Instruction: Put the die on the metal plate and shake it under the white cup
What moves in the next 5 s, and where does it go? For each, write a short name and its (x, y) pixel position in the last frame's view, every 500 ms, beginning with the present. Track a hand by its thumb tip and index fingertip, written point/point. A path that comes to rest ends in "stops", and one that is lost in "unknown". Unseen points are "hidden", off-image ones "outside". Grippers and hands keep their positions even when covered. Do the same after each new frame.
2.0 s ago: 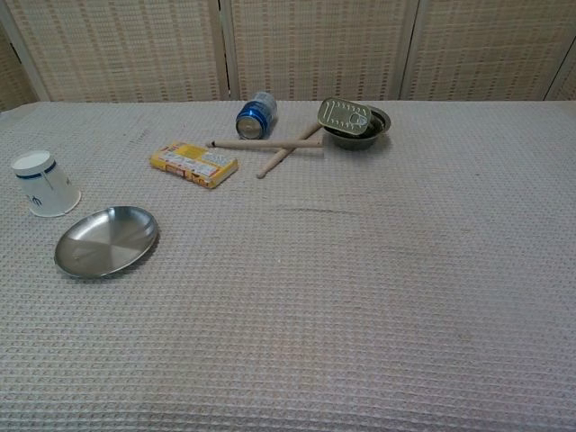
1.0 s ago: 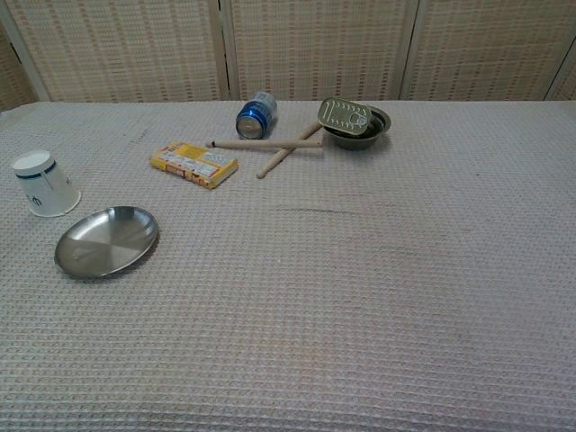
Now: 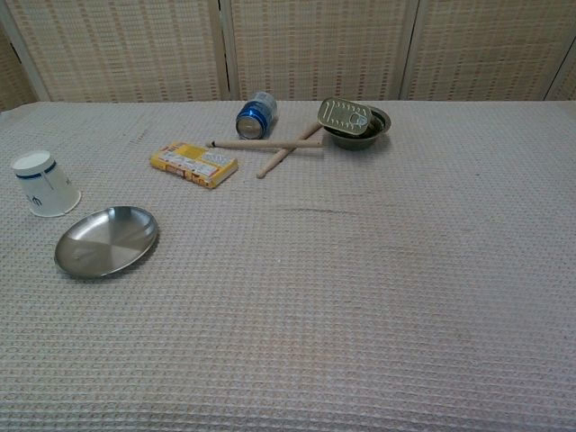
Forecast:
white die: hidden hidden (41, 239) (101, 236) (110, 248) stops
white paper cup: (46, 185) (46, 185) (46, 185) (46, 185) (46, 185) (46, 185) (46, 185) (44, 186) (46, 185) (57, 175) (71, 191)
robot hand: outside outside (32, 247)/(44, 229) (92, 244)/(103, 226) (94, 239)/(116, 212) (49, 186)/(75, 128) (25, 183)/(55, 133) (24, 186)/(51, 150) (28, 183)/(51, 152) (36, 174)/(59, 140) (45, 191)/(73, 152)

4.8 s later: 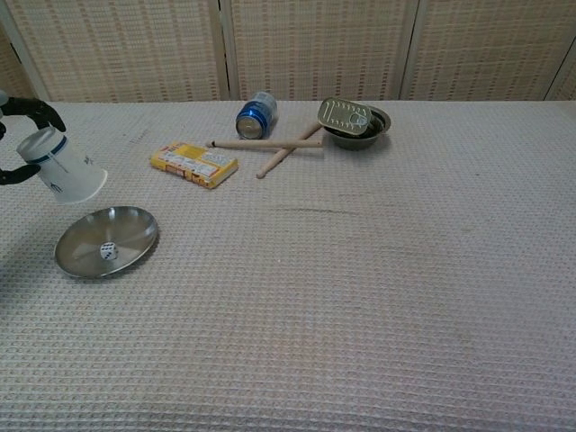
white die: (109, 251) (109, 251) hidden (102, 246) hidden hidden hidden hidden (95, 242) stops
white paper cup: (64, 167) (79, 219) (86, 232) (78, 213) (91, 244) (83, 229) (83, 224) (79, 219) (72, 212) (44, 187) (13, 208)
round metal plate: (106, 242) (106, 242) (106, 242) (106, 242) (108, 250) (108, 251) (102, 249) stops
robot hand: (39, 167)/(64, 130) (52, 217)/(83, 179) (61, 231)/(93, 193) (55, 214)/(85, 176) (66, 243)/(100, 205) (60, 230)/(94, 193) (61, 226)/(94, 188) (57, 221)/(91, 184) (50, 213)/(84, 177) (19, 187)/(50, 149) (1, 210)/(20, 173)

